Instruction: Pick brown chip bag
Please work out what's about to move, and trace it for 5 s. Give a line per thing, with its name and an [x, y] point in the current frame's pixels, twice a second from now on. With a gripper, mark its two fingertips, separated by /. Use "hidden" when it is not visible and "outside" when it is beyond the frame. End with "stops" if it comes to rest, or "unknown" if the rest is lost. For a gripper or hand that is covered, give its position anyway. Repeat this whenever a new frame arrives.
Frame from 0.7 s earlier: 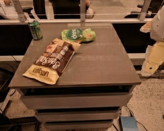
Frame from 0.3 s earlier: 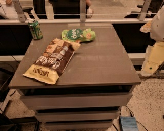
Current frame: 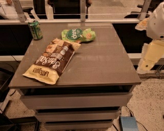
robot gripper with yellow fingers: [136, 28]/[140, 73] [108, 26]/[118, 71] [90, 26]/[104, 70] [77, 26]/[94, 70] [64, 27]/[85, 70] [48, 36]/[74, 74] [39, 43]/[67, 76] [36, 48]/[61, 75] [40, 54]/[55, 70] [44, 59]/[49, 64] [45, 59]/[48, 62]

